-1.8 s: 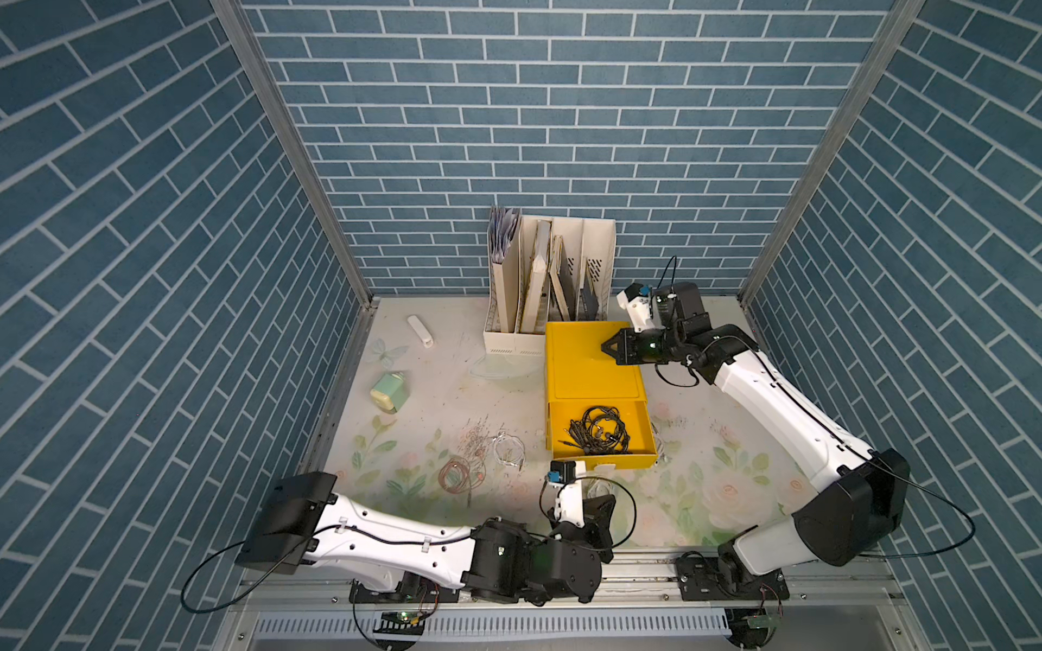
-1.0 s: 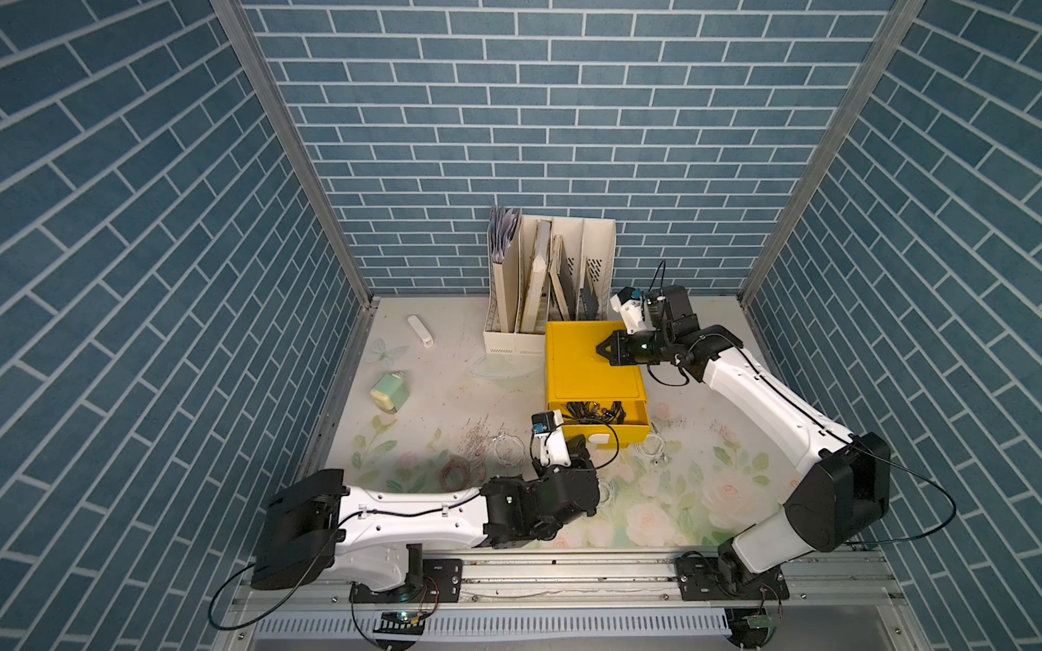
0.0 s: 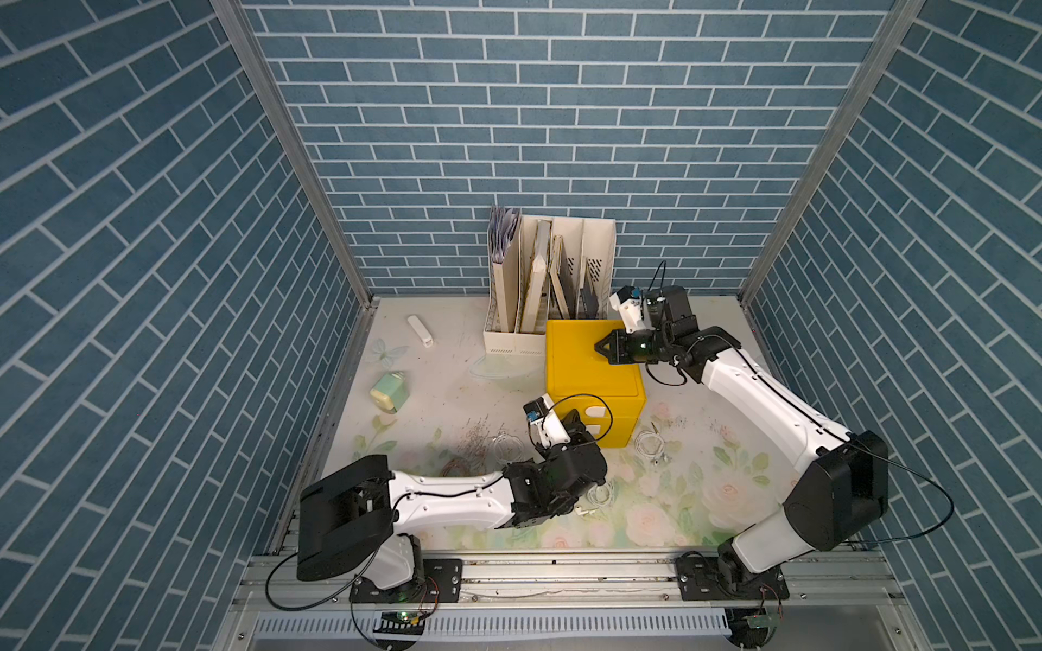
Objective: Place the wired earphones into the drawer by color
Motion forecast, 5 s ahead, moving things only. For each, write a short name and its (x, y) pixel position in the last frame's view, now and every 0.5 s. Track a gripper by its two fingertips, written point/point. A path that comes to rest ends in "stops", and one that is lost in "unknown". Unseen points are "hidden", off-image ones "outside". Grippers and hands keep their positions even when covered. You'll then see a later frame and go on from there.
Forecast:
yellow drawer with white handle: (593, 428) (593, 428) (593, 428) (593, 428) (593, 428) (593, 428) (593, 430) (593, 439) (594, 452) stops
robot's left gripper: (575, 412)/(576, 411) (552, 460)/(577, 449) (570, 459)/(582, 445) (588, 445)/(597, 430) (588, 441)/(597, 427) (591, 432)/(597, 423) (591, 432)/(597, 425) (594, 461)/(599, 454) (595, 488)/(600, 481) (594, 501)/(607, 488) (589, 505)/(612, 492)

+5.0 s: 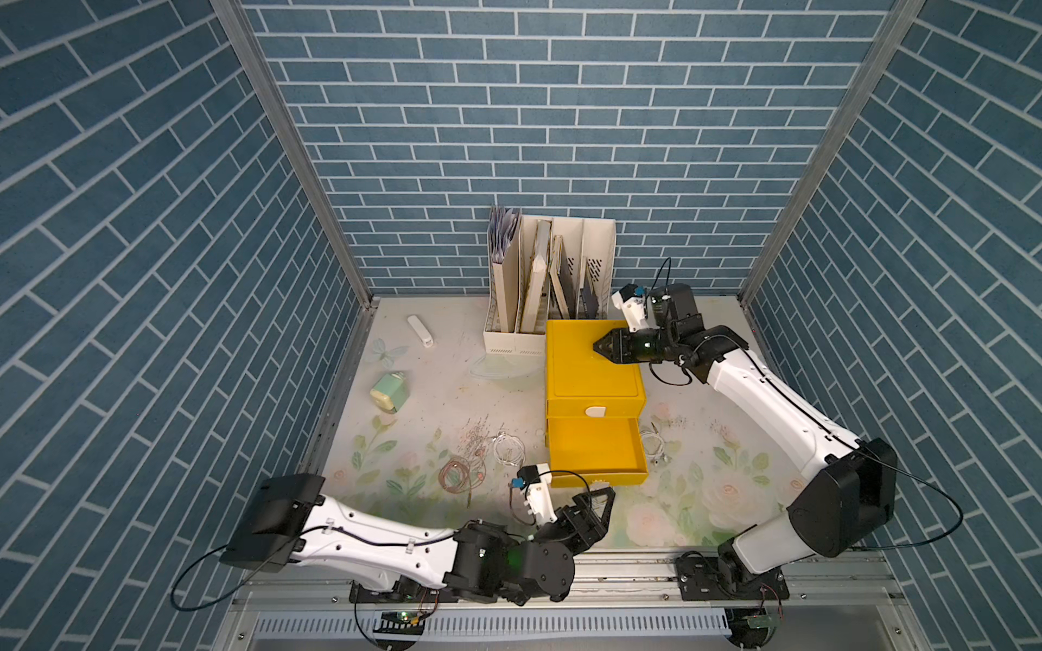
pink wired earphones: (458, 475) (458, 475) (458, 475) (458, 475) (458, 475) (458, 475) (458, 475) (461, 475) (464, 470) (469, 428) (479, 402)
robot's left gripper: (589, 505)/(612, 492) (509, 453)/(538, 433) (462, 436)/(494, 416) (449, 447)/(479, 427) (448, 466)/(479, 448) (448, 469)/(476, 455) (452, 472)/(471, 464) (459, 470)/(469, 465) (465, 464)/(467, 464) (468, 408)/(470, 407) (479, 379)/(480, 378)
robot's right gripper: (594, 346)/(602, 346) (601, 344)/(612, 343) (606, 362)/(619, 361) (609, 368)/(622, 367) stops

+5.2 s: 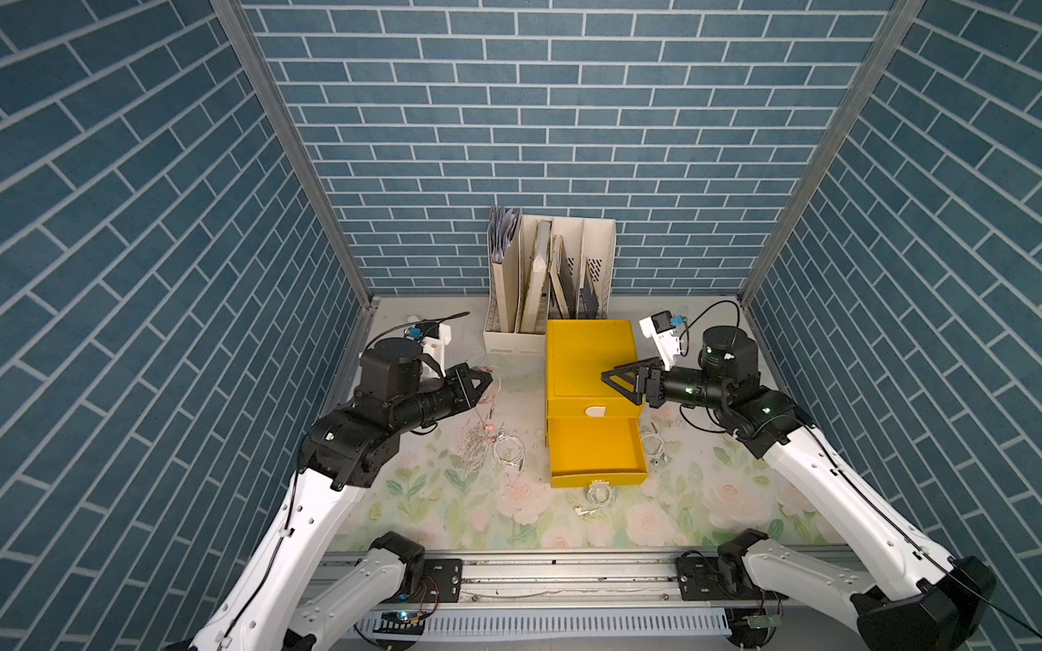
pink wired earphones: (485, 395) (518, 395) (527, 395) (524, 395) (524, 395) (526, 395) (528, 395) (532, 395) (557, 395) (582, 399) (589, 412)
robot's left gripper: (490, 377)/(491, 377) (518, 381)/(519, 381) (527, 382)/(529, 381) (526, 381)/(527, 381) (526, 380)/(528, 380) (528, 379)/(529, 379) (530, 379)/(532, 379) (525, 380)/(536, 377) (507, 364)/(531, 359) (506, 369)/(531, 364) (506, 379)/(531, 374)
robot's right gripper: (602, 376)/(614, 371) (542, 392)/(549, 379) (530, 403)/(535, 388) (536, 404)/(544, 388) (527, 406)/(535, 390) (525, 404)/(532, 390) (521, 394)/(523, 391) (523, 395)/(524, 394) (554, 395)/(555, 395) (588, 394)/(588, 394) (592, 411)/(592, 411)

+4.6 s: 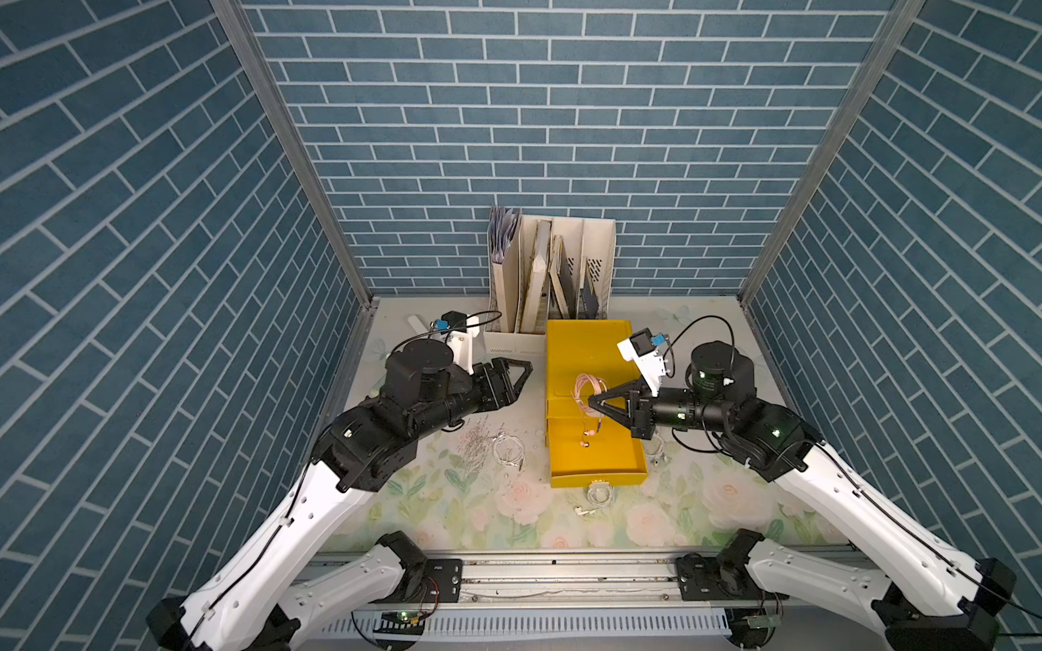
yellow drawer with white handle: (596, 452) (596, 452) (596, 452) (596, 452) (596, 452) (596, 452) (596, 452) (596, 452) (593, 436) (593, 428) (593, 426)
pink wired earphones: (589, 400) (589, 416) (591, 429) (594, 437) (592, 443) (588, 450) (586, 452) (586, 452) hidden hidden hidden
robot's left gripper: (506, 372)/(531, 366) (506, 381)/(531, 376) (504, 389)/(529, 383) (504, 393)/(529, 388) (504, 396)/(529, 391) (507, 406)/(530, 401) (556, 505)/(560, 506) (608, 501)/(609, 501) (598, 448)/(599, 447) (584, 436)/(585, 436) (574, 430)/(579, 428)
robot's right gripper: (591, 400)/(591, 399) (590, 417)/(591, 416) (589, 432)/(590, 431) (594, 442)/(595, 441) (593, 442)/(598, 439) (601, 441)/(611, 435) (615, 345)/(618, 344) (599, 340)/(600, 340) (600, 350)/(601, 350) stops

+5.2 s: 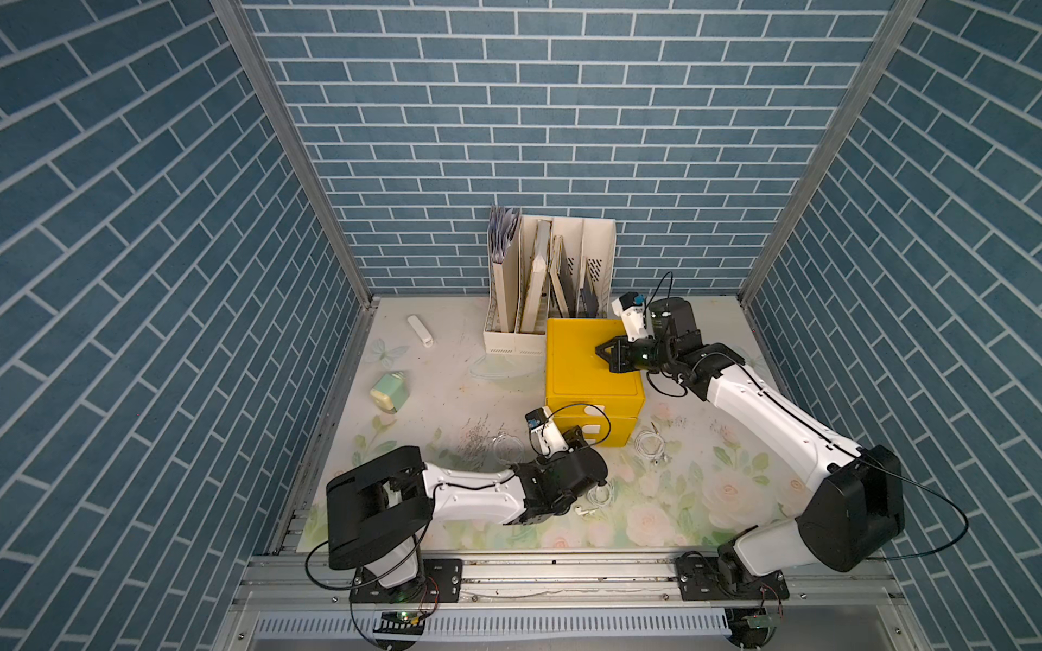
white wired earphones: (596, 495) (596, 495) (596, 495) (596, 495) (596, 495) hidden hidden hidden hidden (563, 493) (506, 486)
robot's left gripper: (571, 432)/(579, 428) (562, 437)/(579, 428) (558, 464)/(578, 456) (529, 444)/(551, 439) (580, 486)/(603, 490) (597, 492)/(616, 495) (589, 495)/(609, 498) (585, 496)/(599, 498) (592, 494)/(594, 495) (567, 485)/(570, 486) (500, 473)/(503, 473)
robot's right gripper: (597, 350)/(598, 350) (598, 352)/(598, 352) (623, 349)/(632, 347) (646, 450)/(650, 455) (640, 445)/(645, 451) (641, 425)/(648, 430) (641, 426)/(649, 431) (641, 427)/(649, 432) (641, 428)/(649, 432) (640, 429)/(648, 433) (634, 439)/(642, 443)

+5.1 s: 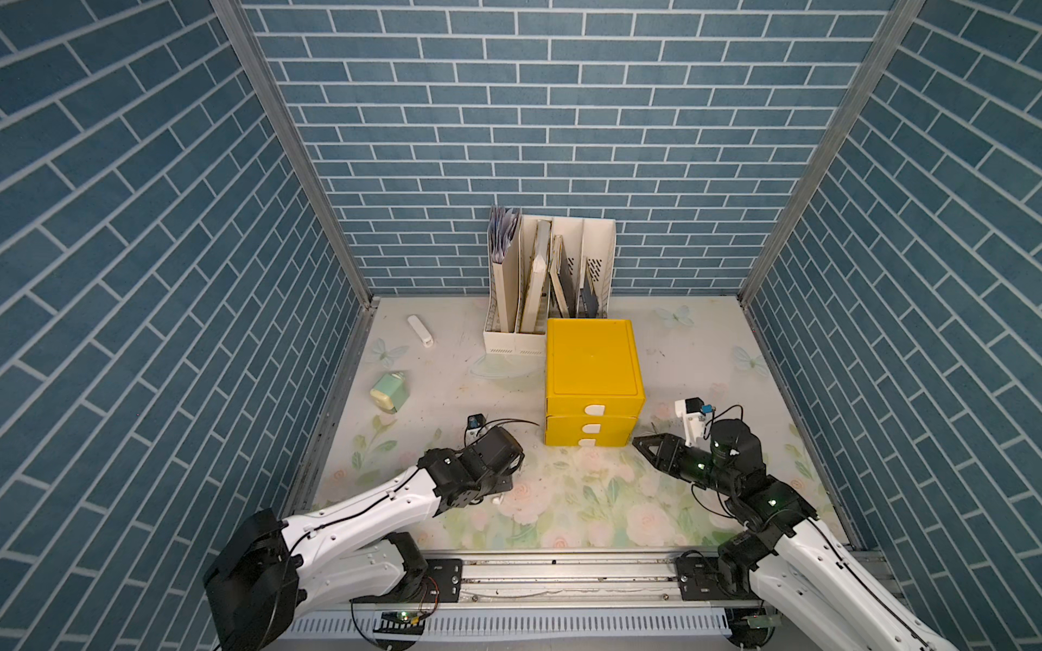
robot's left gripper: (495, 474)/(499, 473) (470, 488)/(489, 483) (486, 437)/(528, 428) (531, 377)/(575, 374) (546, 375)/(589, 374) stops
robot's right gripper: (633, 441)/(641, 445) (611, 467)/(621, 473) (603, 463)/(613, 476) (594, 463)/(606, 476) (585, 454)/(593, 467) (581, 448)/(588, 461) (582, 441)/(586, 457) (590, 440)/(593, 454) (590, 436)/(593, 449) stops

